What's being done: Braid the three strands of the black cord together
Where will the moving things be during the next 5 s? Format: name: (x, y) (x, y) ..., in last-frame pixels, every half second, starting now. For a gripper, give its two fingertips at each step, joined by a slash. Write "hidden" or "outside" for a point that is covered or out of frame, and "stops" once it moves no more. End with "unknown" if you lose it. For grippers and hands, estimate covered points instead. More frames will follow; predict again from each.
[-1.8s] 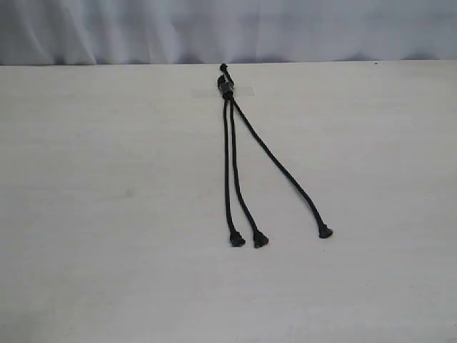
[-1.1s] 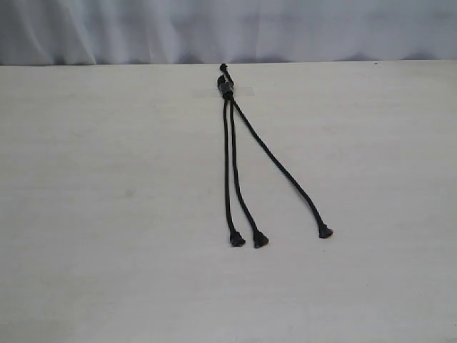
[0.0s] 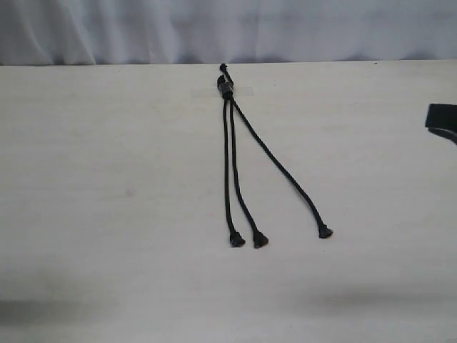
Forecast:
black three-strand cord: (250, 164) (250, 164) (250, 164) (250, 163) (248, 160) (247, 159) (247, 159) (253, 157) (244, 164) (242, 166) (239, 164)
robot's left gripper: outside outside (68, 206)/(68, 206) (70, 206)/(70, 206) (72, 206)/(72, 206) (71, 210)/(72, 210) (71, 211)/(71, 211) (86, 203)/(86, 203) (102, 191)/(103, 191) (221, 183)/(243, 191) (242, 214)/(264, 225)
robot's right gripper: (433, 123)/(436, 124) (301, 173)/(303, 172) (242, 200)/(255, 194) (244, 225)/(261, 216) (209, 192)/(212, 192) (198, 200)/(224, 191) (250, 191)/(253, 189) (306, 171)/(309, 171) (264, 199)/(266, 199) (301, 156)/(321, 163) (321, 122)/(342, 131)

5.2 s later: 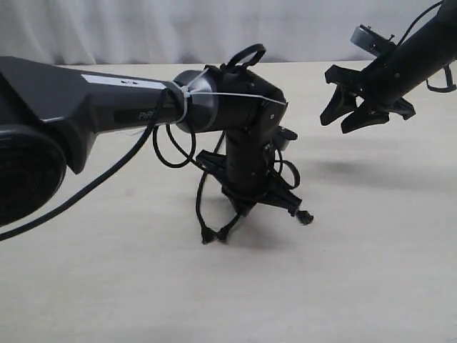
black three-strand cord: (236, 163) (233, 156) (232, 160) (231, 161) (231, 161) (231, 161) (231, 161) (232, 161) (235, 156) (243, 155) (244, 157)
robot's left gripper: (246, 210)/(248, 211) (199, 150)/(200, 151) (186, 180)/(198, 186) (134, 125)/(163, 136) (86, 157)/(116, 164) (66, 161)/(96, 159) (110, 166)/(139, 165) (80, 173)/(110, 168) (95, 166)/(126, 162) (150, 179)/(184, 176) (171, 192)/(206, 189)
robot's right gripper: (321, 122)/(341, 131) (309, 122)/(329, 131) (290, 122)/(311, 130) (273, 143)/(296, 146) (200, 205)/(225, 192) (194, 227)/(218, 214) (228, 193)/(233, 191) (195, 231)/(216, 218) (237, 189)/(240, 188) (297, 175)/(300, 175) (273, 210)/(275, 210)

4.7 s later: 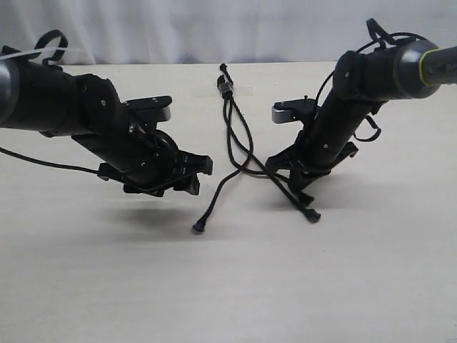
black three-strand cord: (246, 156) (243, 158) (240, 161) (238, 163) (240, 165) stops
robot's left gripper: (164, 191)/(198, 190) (173, 204)/(208, 202) (189, 206)/(223, 208) (209, 226)/(210, 226) (219, 235)/(230, 235) (176, 206)/(202, 206) outside outside outside outside outside
robot's right gripper: (292, 191)/(294, 191) (270, 212)/(272, 212) (267, 212)/(269, 212) (268, 224)/(270, 224) (260, 231)/(264, 232) (287, 205)/(303, 206) (389, 175)/(392, 175) outside outside outside outside

